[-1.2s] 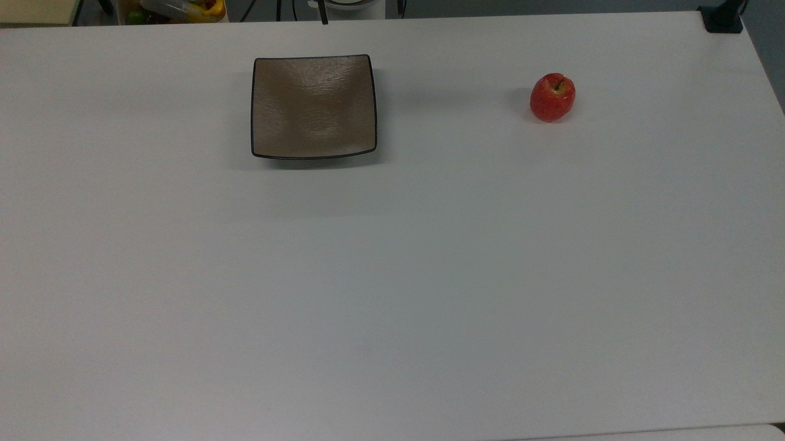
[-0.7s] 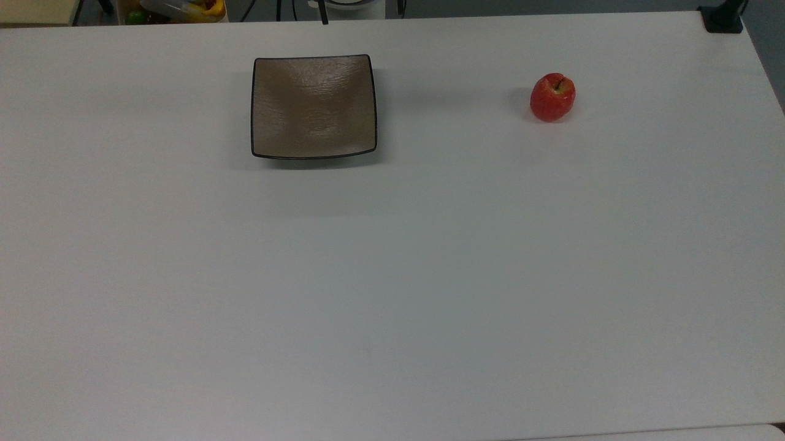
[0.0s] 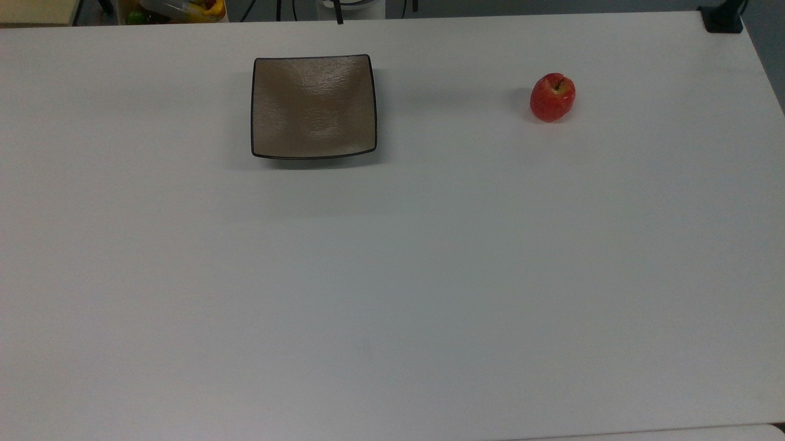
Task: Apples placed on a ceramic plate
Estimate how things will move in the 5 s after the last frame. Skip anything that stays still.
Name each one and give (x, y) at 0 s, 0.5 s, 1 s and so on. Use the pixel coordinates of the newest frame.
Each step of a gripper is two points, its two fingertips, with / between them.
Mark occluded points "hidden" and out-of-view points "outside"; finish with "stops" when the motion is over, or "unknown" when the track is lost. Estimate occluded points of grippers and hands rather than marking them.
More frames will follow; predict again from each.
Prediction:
red apple: (552, 98) (552, 98) (552, 98) (552, 98) (552, 98) (553, 98) (557, 97) (554, 99) (556, 73) (540, 23) (471, 5)
black two-finger gripper: (340, 23)/(416, 11) (364, 2)/(436, 3) (527, 18)/(581, 0) (530, 45)/(581, 26) (531, 84)/(579, 64) (530, 102)/(572, 82) (536, 110)/(573, 89) (535, 113)/(572, 91) (533, 86)/(576, 64) (513, 30)/(563, 19) (444, 8)/(496, 5)

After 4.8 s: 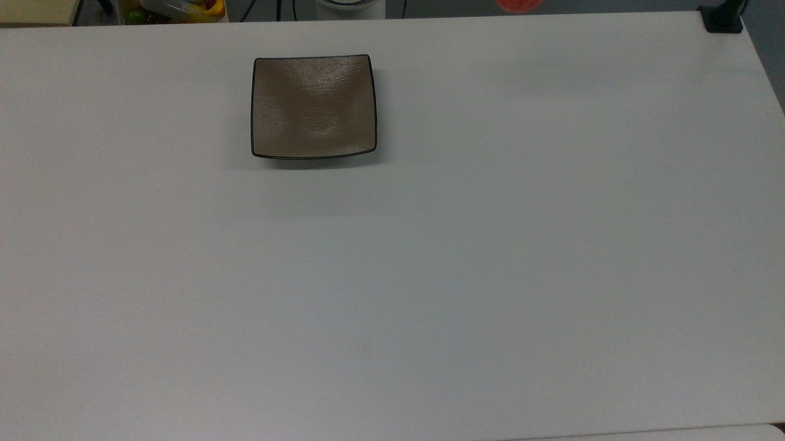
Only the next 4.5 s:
red apple: (519, 0) (405, 11) (334, 47) (315, 91) (314, 108) stops
black two-finger gripper: (492, 0)/(543, 0) (377, 19)/(430, 11) (308, 56)/(359, 46) (291, 99)/(338, 89) (291, 117)/(337, 107) (286, 117)/(340, 111) (278, 87)/(343, 88) (275, 35)/(350, 37) (275, 13)/(353, 9) (269, 12)/(347, 5)

